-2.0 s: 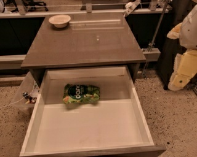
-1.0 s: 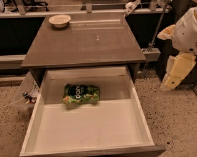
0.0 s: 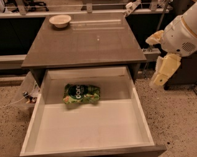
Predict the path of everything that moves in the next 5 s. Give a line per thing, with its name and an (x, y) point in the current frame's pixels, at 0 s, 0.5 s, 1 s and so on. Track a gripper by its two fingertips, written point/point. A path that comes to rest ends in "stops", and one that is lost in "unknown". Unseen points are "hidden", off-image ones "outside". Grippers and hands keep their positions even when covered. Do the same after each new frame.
robot gripper with yellow fingers: (153, 87)/(146, 41) (145, 97)/(134, 52) (141, 102)/(129, 58) (136, 110)/(122, 66) (127, 127)/(110, 81) (126, 128)/(109, 82) (118, 129)/(102, 86) (120, 131)/(105, 87) (120, 130)/(112, 86) (117, 128)/(120, 85) (112, 125)/(121, 84)

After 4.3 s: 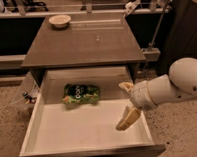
robot gripper with yellow fingers: (119, 129)/(119, 85) (114, 126)/(121, 84) (108, 123)/(122, 83) (103, 121)/(121, 82) (95, 121)/(115, 83) (88, 121)/(109, 84) (83, 121)/(104, 84) (79, 121)/(100, 84) (72, 123)/(93, 85) (68, 127)/(86, 87) (63, 130)/(79, 90)

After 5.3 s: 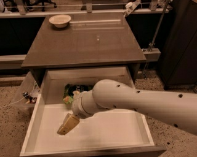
robot gripper with yellow fingers: (60, 133)/(75, 92) (60, 129)/(76, 92) (65, 127)/(82, 90) (74, 125)/(89, 88) (77, 124)/(92, 87) (75, 121)/(91, 87) (72, 117)/(88, 84) (69, 114)/(86, 82) (70, 114)/(87, 82) (69, 113)/(86, 84) (67, 114)/(88, 88)

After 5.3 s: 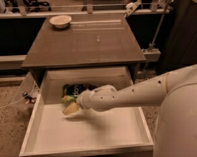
green chip bag: (80, 93) (78, 92) (74, 95) (73, 95) (78, 93) (87, 86) (91, 81) (89, 74) (88, 68) (87, 62) (85, 57)
robot gripper with yellow fingers: (64, 113)/(87, 89) (64, 110)/(84, 90) (66, 106)/(78, 91) (68, 103)/(77, 93) (75, 98)/(81, 90) (84, 90)/(89, 83) (89, 85)/(94, 77) (88, 78)/(93, 68) (86, 72)/(93, 60) (85, 65)/(92, 53) (84, 60)/(91, 47)

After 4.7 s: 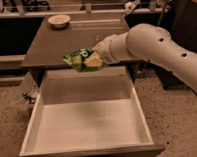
green chip bag: (86, 60) (85, 55) (83, 53) (81, 52) (80, 51) (79, 50) (78, 50) (80, 48) stops
robot gripper with yellow fingers: (84, 63)/(92, 50) (84, 58)/(91, 45) (82, 56)/(88, 44) (80, 56)/(86, 44) (79, 56)/(85, 44) (79, 56)/(85, 44) (78, 56)/(85, 44) (78, 59)/(86, 42) (77, 71)/(90, 37) (75, 74)/(91, 39) (77, 72)/(93, 37)

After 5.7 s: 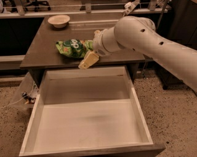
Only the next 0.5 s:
robot gripper with yellow fingers: (81, 68)/(96, 31) (86, 68)/(103, 28)

